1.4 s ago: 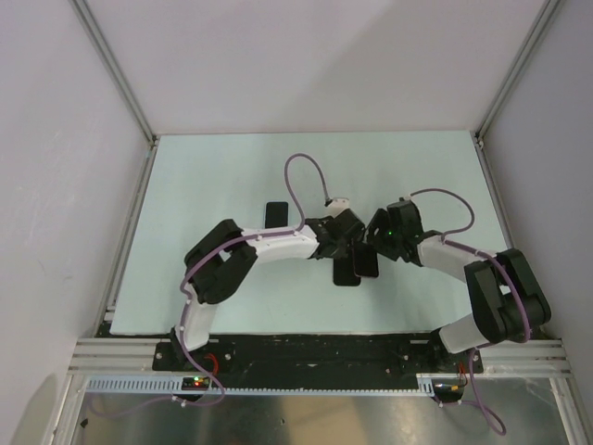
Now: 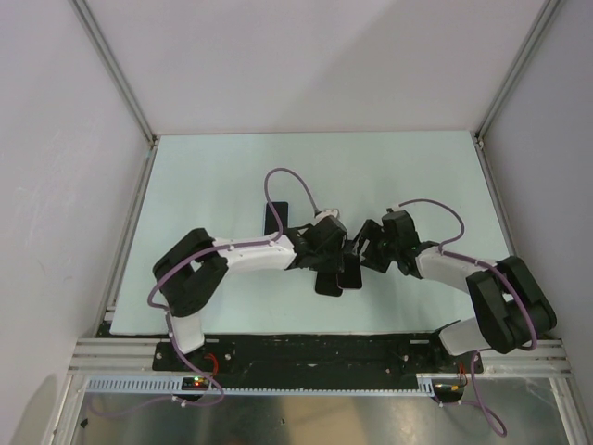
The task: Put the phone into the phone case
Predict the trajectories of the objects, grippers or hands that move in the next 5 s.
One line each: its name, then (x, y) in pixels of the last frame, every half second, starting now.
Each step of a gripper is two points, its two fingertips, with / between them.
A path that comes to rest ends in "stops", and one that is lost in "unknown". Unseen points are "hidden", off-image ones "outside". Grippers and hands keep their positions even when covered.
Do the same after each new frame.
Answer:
purple-edged black phone: (349, 263) (350, 263) (351, 262) (351, 261) (353, 261) (356, 262) (355, 262) (344, 244) (348, 238) (344, 233) (345, 239)
robot's left gripper: (329, 266)/(343, 267) (340, 268)/(346, 268) (341, 266)/(346, 266) (344, 264)/(347, 263) (347, 263)/(351, 263) (351, 264)/(353, 263) (351, 261)/(353, 261) (340, 245)/(341, 244) (343, 238)/(343, 237) (338, 235)/(340, 234) (337, 244)/(343, 237)
robot's right gripper: (345, 251)/(362, 262) (345, 251)/(361, 262) (345, 251)/(361, 262) (346, 250)/(362, 261) (347, 250)/(362, 261) (350, 251)/(365, 263) (365, 243)/(382, 257) (361, 241)/(374, 253) (346, 237)/(352, 244) (347, 234)/(347, 234) (347, 240)/(347, 240)

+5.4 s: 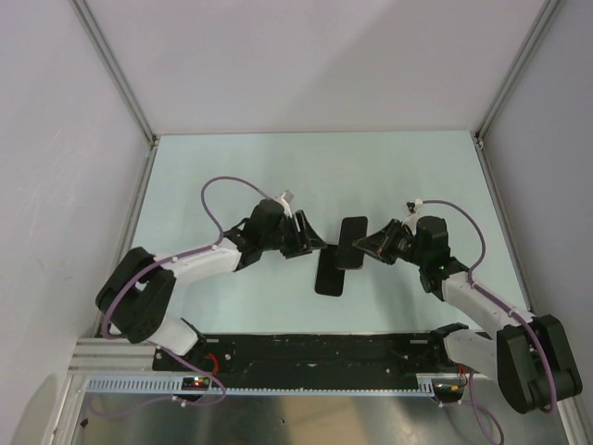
purple-edged black phone: (351, 243) (358, 248) (361, 252) (355, 256) (344, 261) (333, 267) (325, 271) (318, 274) (311, 277) stops
black phone case: (331, 271) (331, 271) (331, 271) (328, 272) (321, 276) (313, 280) stops
robot's left gripper: (313, 250)/(326, 245) (304, 257)/(316, 256) (314, 262)/(323, 263) (317, 266)/(317, 266) (299, 279)/(299, 279) (298, 278)/(298, 278) (291, 275)/(304, 271) (285, 273)/(287, 273) (290, 277)/(290, 277) (294, 275)/(294, 275) (295, 275)/(295, 275)
robot's right gripper: (355, 244)/(355, 244) (362, 249)/(362, 249) (364, 253)/(364, 253) (360, 256)/(360, 256) (341, 266)/(341, 266) (332, 268)/(333, 268) (332, 269)/(332, 269) (319, 272)/(319, 272) (314, 278)/(315, 278) (310, 278)/(310, 278) (309, 276)/(315, 277)

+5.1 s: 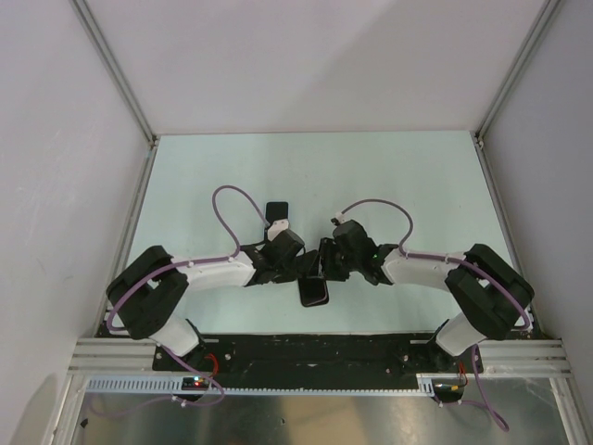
robot's right gripper: (308, 274)/(318, 276) (314, 272)/(326, 273) (320, 273)/(333, 274) (320, 276)/(333, 277) (323, 281)/(330, 281) (326, 285)/(327, 285) (326, 285)/(326, 285) (326, 287)/(326, 287) (326, 287)/(326, 287) (324, 285)/(326, 285) (317, 282)/(330, 282)

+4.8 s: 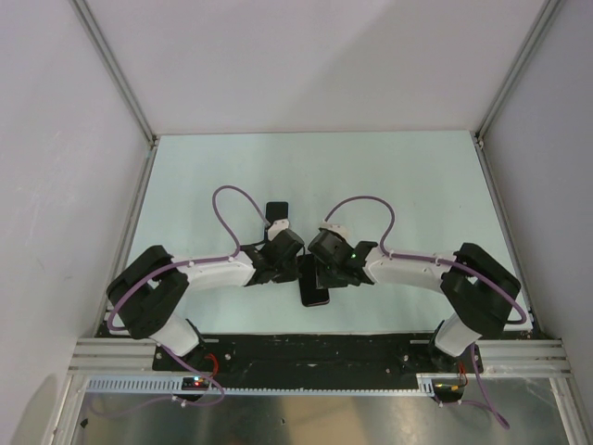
robot's right gripper: (318, 284)/(327, 283) (314, 277)/(333, 276) (317, 275)/(341, 274) (321, 277)/(346, 277) (323, 281)/(345, 281) (325, 289)/(334, 289) (326, 293)/(329, 292) (326, 293)/(328, 293) (327, 295)/(328, 294) (327, 295)/(329, 295) (318, 295)/(319, 295)

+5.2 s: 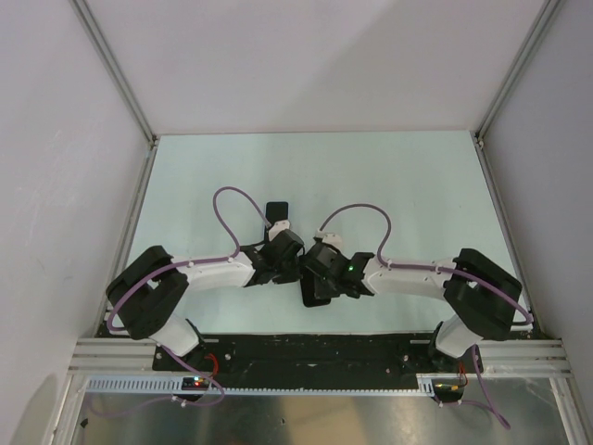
robot's left gripper: (298, 276)/(298, 276) (298, 276)/(298, 276) (298, 276)/(298, 276) (297, 276)/(297, 276) (297, 275)/(297, 275) (297, 274)/(297, 274) (296, 270)/(296, 270) (297, 262)/(297, 262) stops
robot's right gripper: (317, 292)/(320, 292) (330, 261)/(339, 262) (317, 258)/(325, 258) (318, 257)/(324, 257) (319, 256)/(326, 256) (321, 256)/(329, 256) (319, 255)/(324, 255) (320, 256)/(322, 256) stops

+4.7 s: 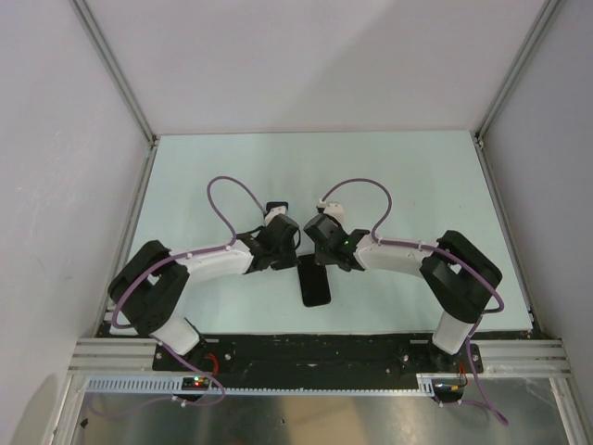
robot's right gripper: (321, 259)/(322, 259) (321, 260)/(322, 259) (315, 252)/(320, 252) (325, 260)/(340, 261) (324, 269)/(338, 270) (319, 270)/(330, 271) (319, 270)/(327, 271) (319, 270)/(327, 271) (320, 272)/(327, 272) (321, 270)/(328, 270) (321, 267)/(326, 268)

